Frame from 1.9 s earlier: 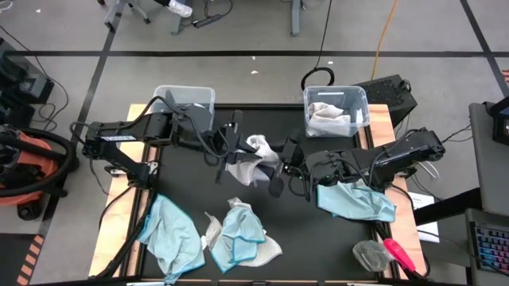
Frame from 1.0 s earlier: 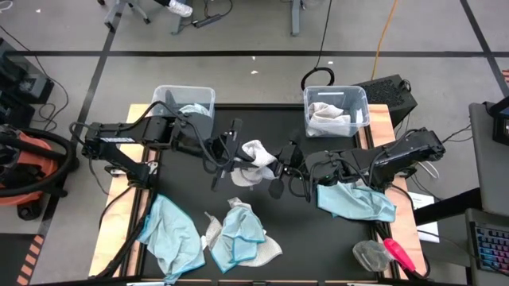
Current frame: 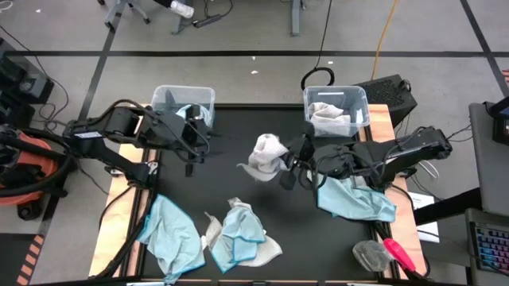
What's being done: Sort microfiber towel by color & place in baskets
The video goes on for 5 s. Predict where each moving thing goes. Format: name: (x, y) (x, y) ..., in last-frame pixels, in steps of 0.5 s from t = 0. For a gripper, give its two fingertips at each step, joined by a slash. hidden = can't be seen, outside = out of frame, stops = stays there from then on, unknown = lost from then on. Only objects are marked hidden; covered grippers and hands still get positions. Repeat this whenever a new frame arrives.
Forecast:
white microfiber towel: (266, 157) (280, 141) (295, 125) (307, 112) (312, 110) (318, 108) (319, 108) (324, 110) (327, 108) stops
robot's left gripper: (222, 136)/(222, 152) (202, 140)/(203, 155) (201, 144)/(204, 158) (207, 153)/(211, 166) (207, 154)/(211, 166) (207, 154)/(211, 166) (207, 154)/(211, 166) (207, 154)/(211, 166) (207, 154)/(211, 166) (211, 154)/(215, 166) (211, 154)/(215, 166)
robot's right gripper: (271, 147)/(271, 145) (285, 127)/(286, 126) (304, 108)/(305, 107) (312, 101)/(313, 100) (319, 99)/(319, 98) (325, 94)/(325, 93) (326, 94)/(326, 93) (329, 98)/(330, 97) (337, 93)/(338, 92) stops

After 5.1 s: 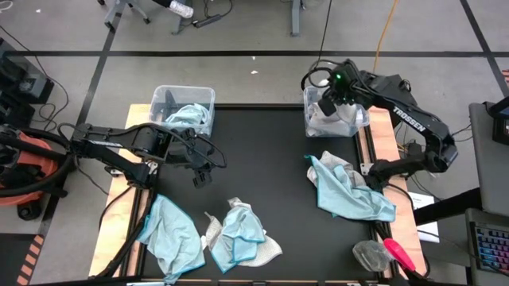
robot's left gripper: (211, 154)/(215, 166) (211, 154)/(215, 166) (211, 153)/(215, 166) (211, 153)/(215, 166) (211, 153)/(215, 166) (208, 153)/(212, 165) (196, 150)/(199, 163) (198, 159)/(202, 171) (196, 163)/(200, 174) (197, 183)/(197, 195) (193, 207)/(191, 219)
robot's right gripper: (334, 93)/(335, 93) (332, 99)/(333, 99) (332, 106)/(333, 105) (332, 110)/(336, 107) (337, 106)/(347, 99) (319, 112)/(326, 103) (311, 142)/(310, 131) (310, 158)/(307, 145) (309, 162)/(305, 149) (308, 178)/(303, 164) (302, 198)/(297, 185)

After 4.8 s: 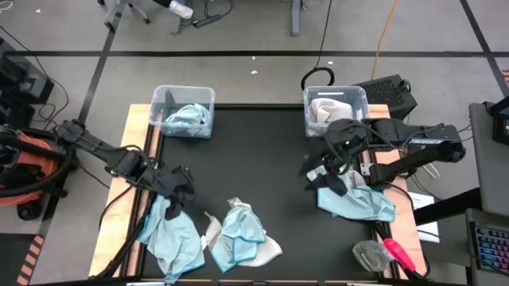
light blue microfiber towel: (237, 238) (237, 238) (237, 238) (237, 238) (237, 238) (237, 238) (237, 238) (237, 238) (237, 238) (239, 238) (238, 219)
robot's left gripper: (196, 196)/(195, 208) (190, 214)/(187, 226) (193, 220)/(190, 232) (203, 240)/(199, 252) (218, 244)/(216, 256) (228, 254)/(226, 267) (230, 244)/(229, 258) (228, 225)/(229, 239) (231, 228)/(233, 240) (232, 234)/(232, 234) (236, 224)/(236, 224)
robot's right gripper: (305, 189)/(299, 176) (296, 208)/(292, 195) (285, 218)/(281, 206) (285, 227)/(280, 215) (301, 230)/(294, 218) (306, 232)/(300, 220) stops

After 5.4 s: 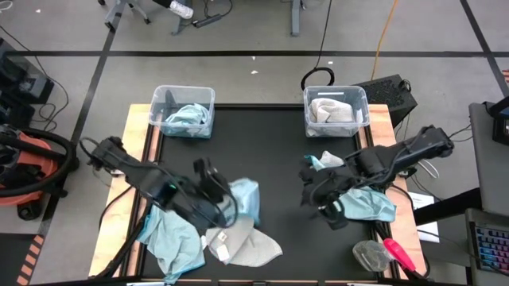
light blue microfiber towel: (237, 204) (211, 149) (178, 105) (169, 95) (178, 103) (184, 109) (186, 112) stops
robot's left gripper: (232, 189)/(232, 189) (207, 130)/(207, 130) (157, 71)/(157, 71) (159, 71)/(159, 71) (166, 74)/(166, 74) (176, 91)/(176, 91) (181, 109)/(181, 109) (180, 119)/(180, 119) (179, 118)/(181, 120) (181, 107)/(187, 112) (186, 95)/(191, 101)
robot's right gripper: (308, 219)/(301, 206) (308, 199)/(303, 185) (299, 178)/(298, 164) (291, 167)/(292, 152) (292, 171)/(292, 156) (293, 173)/(293, 159) stops

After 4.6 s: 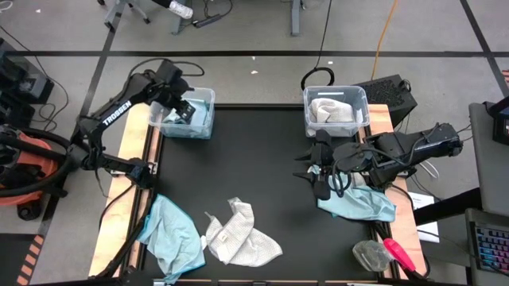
light blue microfiber towel: (350, 195) (350, 195) (350, 195) (350, 195) (350, 195) (350, 195) (350, 195) (350, 195) (349, 195) (348, 195) (326, 198)
robot's left gripper: (181, 105)/(187, 110) (187, 94)/(192, 100) (190, 106)/(193, 113) (192, 135)/(193, 142) (206, 160)/(207, 168) (226, 187)/(227, 197) (232, 199)/(233, 209) (231, 201)/(232, 212) (232, 203)/(232, 213) (232, 205)/(232, 215) (253, 197)/(253, 208)
robot's right gripper: (294, 174)/(295, 160) (295, 176)/(296, 161) (300, 182)/(300, 168) (310, 196)/(307, 182) (330, 209)/(327, 195) (352, 216)/(350, 202) (361, 208)/(361, 196) (352, 209)/(355, 198) (343, 212)/(346, 203) (340, 206)/(341, 206) (326, 182)/(326, 182)

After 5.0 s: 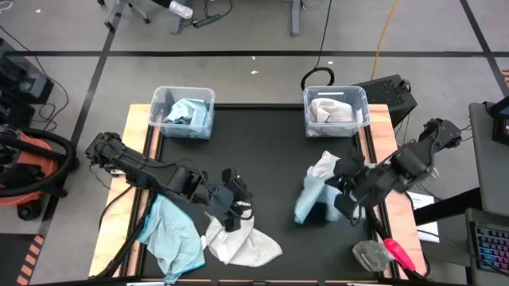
light blue microfiber towel: (326, 198) (303, 193) (279, 188) (279, 194) (280, 201) (280, 207) (280, 207) (276, 203) (265, 153) (208, 109) (175, 94)
robot's left gripper: (253, 197)/(253, 208) (274, 166)/(278, 187) (280, 165)/(282, 190) (282, 184)/(282, 195) (279, 193)/(278, 211) (281, 201)/(280, 222) (277, 201)/(276, 214) (275, 195)/(275, 195) (253, 140)/(253, 140) (193, 78)/(193, 78) (162, 68)/(162, 69)
robot's right gripper: (326, 182)/(326, 182) (305, 166)/(305, 166) (287, 161)/(287, 161) (282, 164)/(282, 163) (288, 175)/(288, 175) (305, 193)/(305, 193) (309, 197)/(309, 197) (314, 195)/(314, 195) (322, 187)/(322, 187) (320, 177)/(320, 177) (318, 172)/(318, 172)

